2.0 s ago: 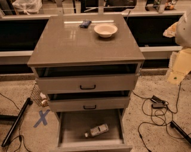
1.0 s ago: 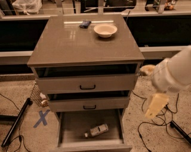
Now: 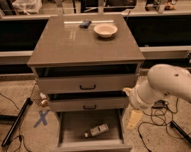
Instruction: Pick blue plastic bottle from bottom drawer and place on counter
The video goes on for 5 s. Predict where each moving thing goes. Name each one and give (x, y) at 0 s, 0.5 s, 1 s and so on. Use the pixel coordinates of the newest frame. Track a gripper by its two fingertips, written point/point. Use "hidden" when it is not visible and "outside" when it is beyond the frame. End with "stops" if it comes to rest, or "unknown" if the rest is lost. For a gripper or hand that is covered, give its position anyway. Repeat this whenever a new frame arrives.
robot gripper: (123, 90)/(130, 128) (112, 92)/(121, 129) (101, 94)/(112, 131) (101, 89)/(112, 126) (100, 96)/(113, 128) (100, 104)/(116, 133) (103, 109)/(120, 137) (104, 110)/(118, 136) (103, 112)/(114, 138) (100, 115)/(111, 140) (97, 117)/(108, 140)

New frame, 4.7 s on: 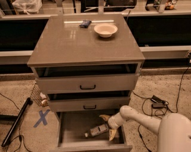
clear plastic bottle with white cap: (97, 131) (97, 131) (97, 131) (97, 131) (97, 131) (97, 131) (96, 131) (96, 131) (99, 130) (103, 129) (110, 127)
robot gripper: (99, 116)/(110, 140) (96, 117)/(107, 140) (95, 117)/(105, 139) (94, 116)/(104, 138) (94, 115)/(103, 137) (96, 117)/(104, 140) (96, 121)/(102, 140) (97, 124)/(101, 139) (100, 123)/(103, 137) (104, 123)/(105, 135) (111, 121)/(113, 133)

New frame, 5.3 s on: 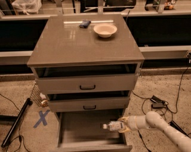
clear plastic bottle with white cap: (115, 126) (119, 125) (120, 124) (126, 115) (132, 106) (137, 95) (138, 82) (135, 71) (130, 61) (124, 53) (120, 51)
robot gripper: (118, 120)/(119, 132) (122, 118)/(124, 131) (122, 117)/(126, 130) (129, 107)/(132, 121) (135, 97)/(138, 112) (139, 86)/(143, 102) (138, 73)/(145, 89) (135, 62)/(143, 78) (130, 51)/(137, 68) (124, 43)/(131, 60) (120, 41)/(128, 57)

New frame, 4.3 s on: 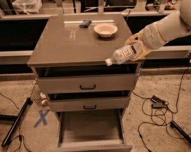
clear plastic bottle with white cap: (125, 54) (121, 52) (117, 50) (113, 48) (109, 47) (105, 47) (102, 47) (100, 48) (99, 49) (98, 47) (98, 46)
robot gripper: (125, 43)/(132, 61) (121, 41)/(129, 58) (118, 40)/(126, 55) (114, 38)/(122, 54) (109, 38)/(116, 53) (104, 38)/(110, 52) (101, 39)/(106, 53) (100, 40)/(103, 54) (99, 41)/(102, 55) (99, 39)/(101, 54) (97, 34)/(103, 56)

